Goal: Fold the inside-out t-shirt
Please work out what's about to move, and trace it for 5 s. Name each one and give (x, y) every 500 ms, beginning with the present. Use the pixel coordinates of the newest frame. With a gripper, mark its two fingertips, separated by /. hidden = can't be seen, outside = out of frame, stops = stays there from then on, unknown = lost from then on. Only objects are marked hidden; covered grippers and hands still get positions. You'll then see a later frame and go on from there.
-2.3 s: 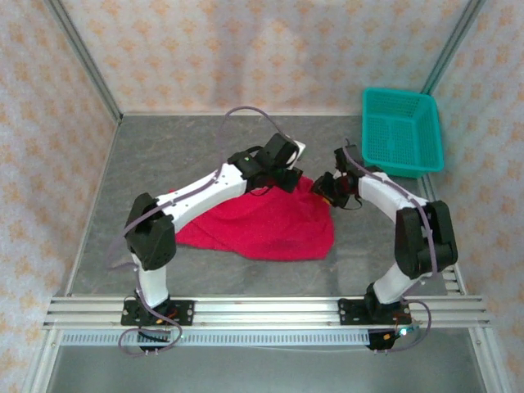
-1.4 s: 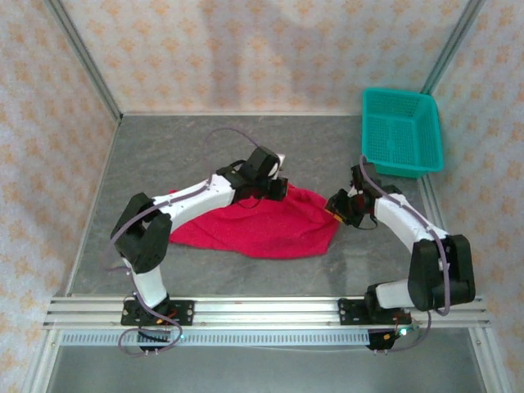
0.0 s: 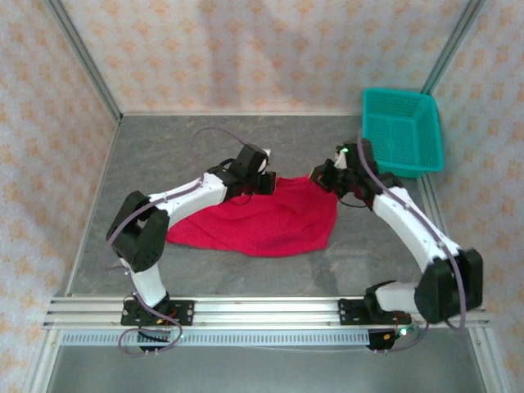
robot's left gripper: (272, 184)/(273, 184) (274, 193)/(274, 193) (268, 196)/(268, 196) (265, 199)/(265, 199) (266, 200)/(266, 200) (266, 200)/(267, 200) (265, 196)/(266, 196) (268, 188)/(268, 188) (211, 182)/(227, 180) (156, 216)/(171, 208) (157, 229)/(168, 224)
robot's right gripper: (312, 177)/(312, 177) (314, 181)/(315, 182) (291, 204)/(291, 204) (297, 211)/(300, 214) (289, 189)/(297, 193) (286, 196)/(295, 200) (311, 159)/(311, 159) (312, 174)/(314, 176) (283, 207)/(300, 212) (284, 213)/(284, 213) (286, 210)/(286, 210)

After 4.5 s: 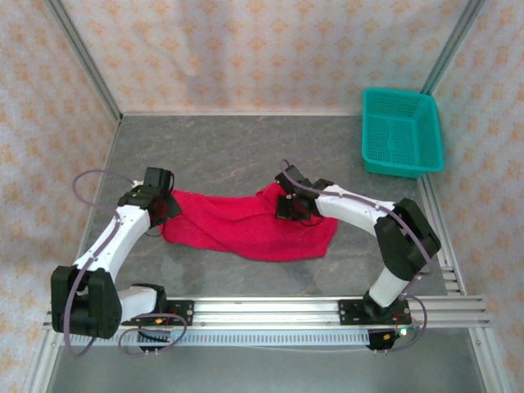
red t-shirt: (255, 223) (255, 223) (256, 217) (258, 190) (235, 155) (254, 179) (260, 200) stops
robot's left gripper: (155, 217)/(171, 209) (157, 229)/(167, 224) (156, 210)/(157, 209) (139, 138)/(139, 138) (71, 115)/(72, 114) (82, 107)/(83, 106) (153, 143)/(168, 135) (153, 198)/(165, 190) (167, 208)/(176, 202) (172, 198)/(180, 192) (169, 178)/(169, 178)
robot's right gripper: (284, 213)/(284, 213) (286, 210)/(286, 210) (296, 195)/(296, 195) (340, 127)/(340, 127) (404, 85)/(404, 85) (398, 75)/(398, 75) (323, 111)/(334, 117) (324, 168)/(338, 174) (323, 189)/(336, 196) stops

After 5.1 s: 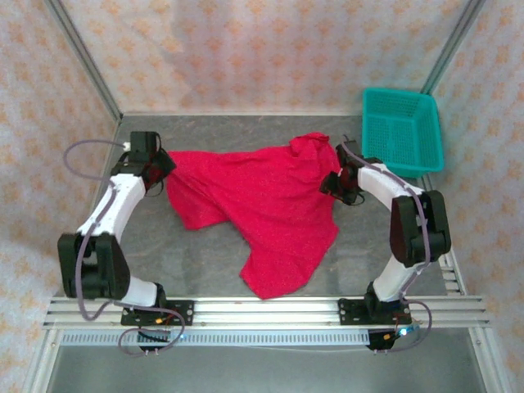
red t-shirt: (261, 201) (260, 200) (261, 194) (258, 162) (250, 137) (247, 153) (247, 167) (248, 183) (249, 184) (250, 183) (247, 193)
robot's left gripper: (164, 167)/(164, 167) (158, 164)/(158, 164) (156, 167)/(157, 166) (117, 119)/(118, 118) (91, 98)/(92, 97) (84, 97)/(85, 96) (88, 107)/(89, 106) (148, 150)/(148, 149) (150, 151)/(150, 151) (153, 165)/(153, 164) (151, 161)/(151, 161)
robot's right gripper: (325, 192)/(338, 198) (331, 187)/(344, 194) (334, 180)/(334, 180) (380, 104)/(380, 104) (390, 91)/(390, 91) (388, 104)/(388, 104) (377, 126)/(377, 126) (325, 124)/(332, 131) (300, 189)/(314, 193) (298, 214)/(305, 216) (311, 198)/(311, 198)

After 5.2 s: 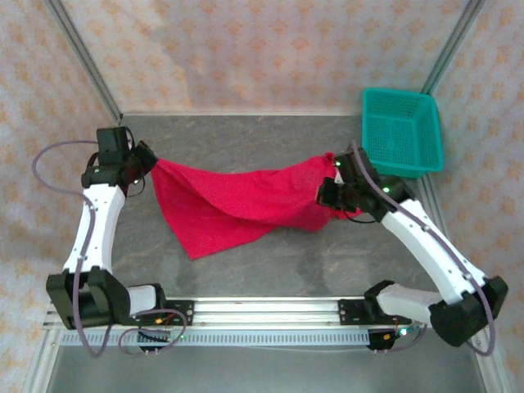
red t-shirt: (243, 202) (252, 210) (256, 206) (256, 206) (256, 206) (256, 206) (256, 206) (256, 206) (256, 206) (256, 206) (256, 196)
robot's left gripper: (150, 158)/(150, 158) (157, 163)/(158, 163) (165, 165)/(166, 165) (166, 166)/(167, 166) (165, 165)/(166, 165) (165, 165)/(166, 165) (165, 165)/(166, 165) (165, 165)/(166, 165) (165, 165)/(166, 165) (165, 165)/(166, 165) (163, 161)/(163, 160)
robot's right gripper: (320, 196)/(320, 196) (285, 146)/(285, 146) (277, 162)/(289, 167) (269, 155)/(285, 159) (275, 164)/(284, 164) (285, 170)/(293, 170) (281, 169)/(289, 170) (282, 167)/(291, 168) (279, 166)/(287, 167) (279, 169)/(285, 170) (283, 155)/(283, 155)

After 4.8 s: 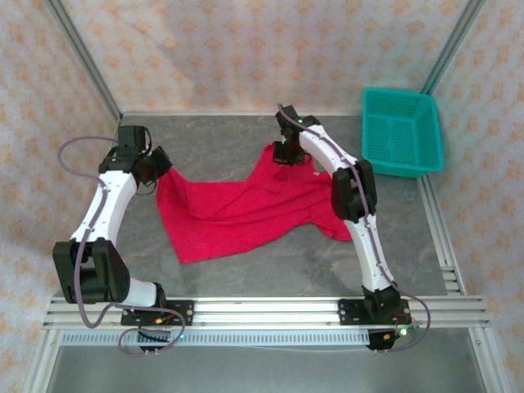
red t-shirt: (256, 206) (255, 177) (253, 147) (292, 165) (260, 199) (253, 194) (251, 187) (250, 187) (251, 189) (256, 196) (264, 207)
robot's left gripper: (165, 166)/(165, 165) (154, 143)/(155, 143) (115, 94)/(115, 93) (22, 108)/(23, 107) (108, 88)/(109, 88) (167, 128)/(172, 124) (160, 134)/(172, 125) (189, 194)/(198, 186) (183, 203)/(194, 195) (189, 195)/(199, 188) (192, 216)/(202, 209)
robot's right gripper: (282, 164)/(282, 164) (304, 117)/(304, 117) (370, 64)/(370, 64) (501, 82)/(501, 82) (391, 40)/(391, 40) (311, 102)/(312, 102) (301, 110)/(315, 119) (288, 181)/(301, 189) (324, 204)/(338, 212) (290, 191)/(302, 200) (309, 208)/(321, 218)

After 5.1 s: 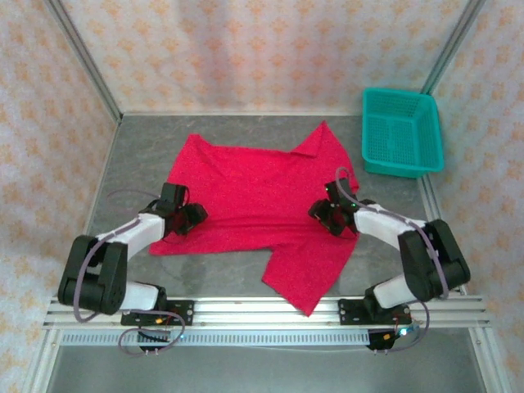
red t-shirt: (266, 209) (278, 218) (278, 218) (278, 218) (278, 217) (278, 216) (278, 215) (276, 204) (271, 187) (266, 170) (266, 170)
robot's left gripper: (192, 223)/(203, 215) (186, 196)/(197, 189) (189, 199)/(200, 192) (189, 199)/(200, 191) (189, 199)/(200, 192) (190, 199)/(201, 192) (191, 196)/(201, 189) (194, 181)/(203, 173) (187, 159)/(195, 151) (145, 196)/(153, 185) (156, 210)/(162, 200)
robot's right gripper: (314, 214)/(326, 224) (318, 166)/(328, 173) (324, 156)/(331, 162) (321, 157)/(330, 164) (325, 156)/(325, 157) (295, 107)/(303, 116) (310, 148)/(322, 159) (311, 160)/(324, 169) (303, 127)/(315, 136) (301, 148)/(317, 157) (308, 166)/(324, 175)

